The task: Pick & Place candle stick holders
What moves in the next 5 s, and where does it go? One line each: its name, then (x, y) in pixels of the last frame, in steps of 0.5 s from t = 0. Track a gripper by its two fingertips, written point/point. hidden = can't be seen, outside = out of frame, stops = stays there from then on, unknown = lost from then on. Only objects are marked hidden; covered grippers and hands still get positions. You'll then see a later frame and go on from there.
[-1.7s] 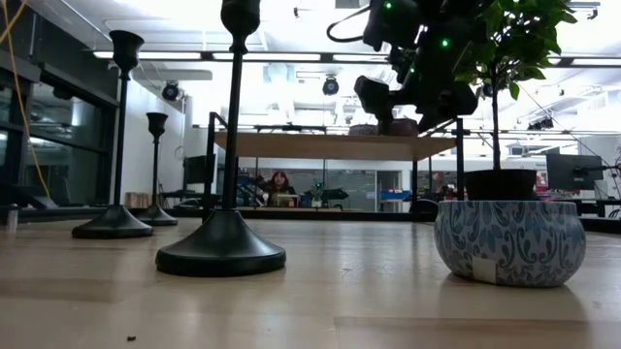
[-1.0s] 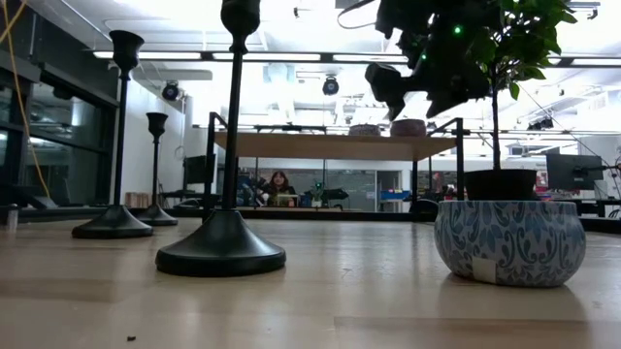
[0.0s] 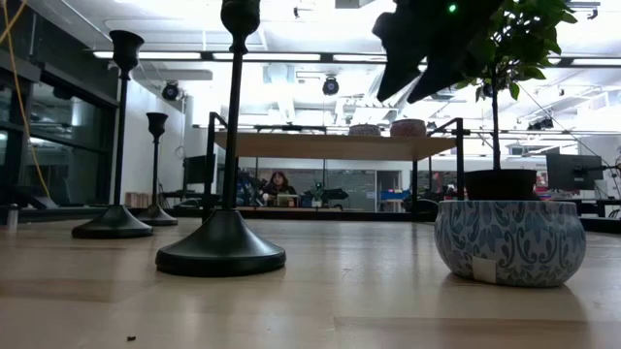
robot's right gripper: (378, 101)/(406, 103) (418, 86)/(433, 107) (534, 133)/(521, 154) outside/(587, 221) outside/(559, 255) outside/(545, 252) (559, 280)/(506, 258) (521, 280)/(471, 261) (520, 276)/(462, 258) (506, 271)/(460, 255) (494, 268)/(458, 255)

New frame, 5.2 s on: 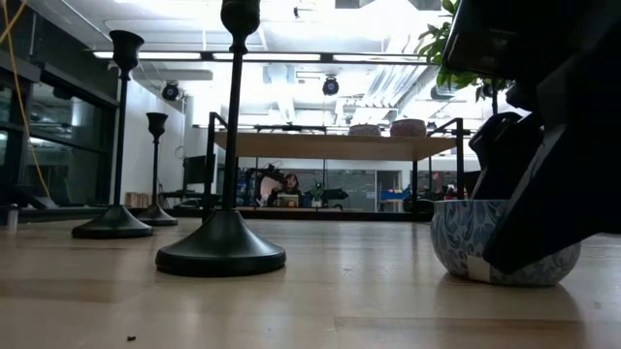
blue patterned ceramic bowl: (506, 242) (458, 202) (411, 161) (375, 124) (348, 91) (323, 73) (302, 77) (288, 84) (303, 101) (319, 107) (338, 107)
robot's right gripper: (491, 266)/(459, 255) (455, 250)/(442, 249) (385, 161)/(401, 182) (320, 94)/(356, 117) (302, 54)/(341, 75) (308, 88)/(343, 101) (299, 91)/(334, 105) (255, 89)/(292, 98) (283, 112)/(317, 114) (308, 110)/(342, 109) (324, 108)/(359, 105)

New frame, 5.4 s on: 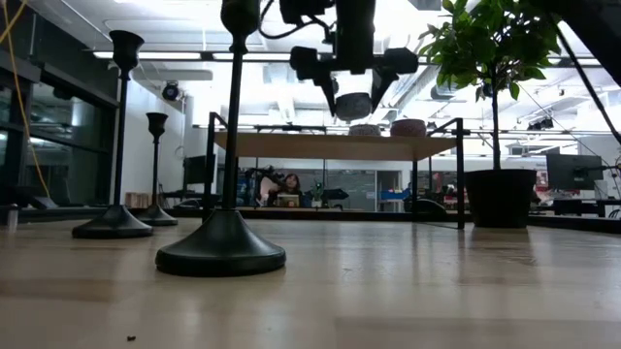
blue patterned ceramic bowl: (352, 107) (356, 124) (358, 129) (361, 131) stops
robot's right gripper: (336, 115)/(370, 113) (337, 131)/(371, 133) (338, 135)/(372, 136) (343, 138)/(375, 139) (342, 138)/(375, 139) (340, 140)/(377, 140) (344, 128)/(380, 129) (339, 112)/(377, 115) (356, 97)/(385, 99) (397, 114)/(406, 115) (408, 123)/(408, 123)

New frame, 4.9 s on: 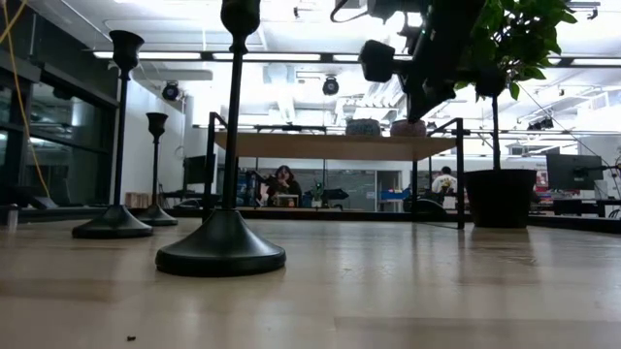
robot's right gripper: (408, 123)/(408, 123) (409, 125)/(409, 125) (412, 129)/(412, 129) (413, 131)/(413, 131) (396, 103)/(396, 103) (339, 103)/(339, 103) (309, 118)/(309, 118) (322, 131)/(322, 131) (334, 138)/(334, 138) (342, 140)/(342, 140) (352, 132)/(352, 132)

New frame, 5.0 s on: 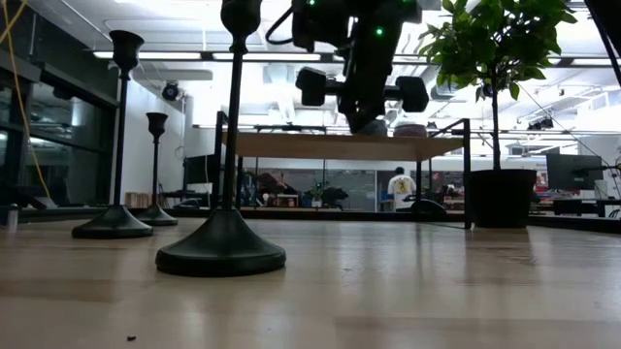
robot's right gripper: (352, 132)/(352, 132) (361, 136)/(361, 136) (372, 136)/(372, 136) (359, 122)/(359, 122) (342, 124)/(342, 124) (350, 137)/(350, 137) (360, 135)/(360, 135) (355, 105)/(355, 105) (368, 53)/(368, 53) (392, 64)/(392, 64) (380, 145)/(380, 145)

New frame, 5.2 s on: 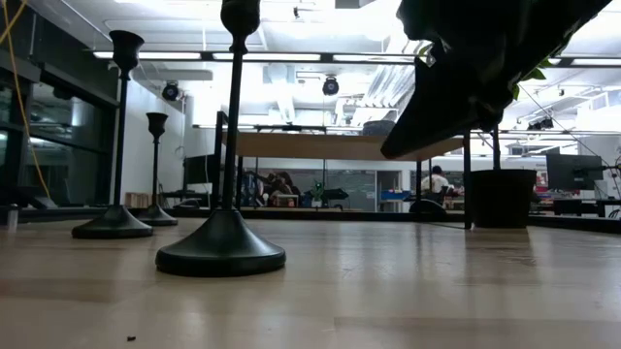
black candlestick holder: (230, 136) (230, 136) (230, 136) (230, 136) (230, 136) (230, 136) (230, 136) (230, 135) (215, 113) (198, 68) (205, 47)
robot's right gripper: (384, 156)/(384, 156) (351, 169)/(351, 169) (317, 190)/(318, 183) (304, 170)/(300, 164) (259, 150)/(262, 155) (216, 146)/(225, 154) (217, 146)/(222, 151) (216, 142)/(217, 143) (215, 140)/(216, 140) (184, 78)/(184, 78) (204, 45)/(204, 45)

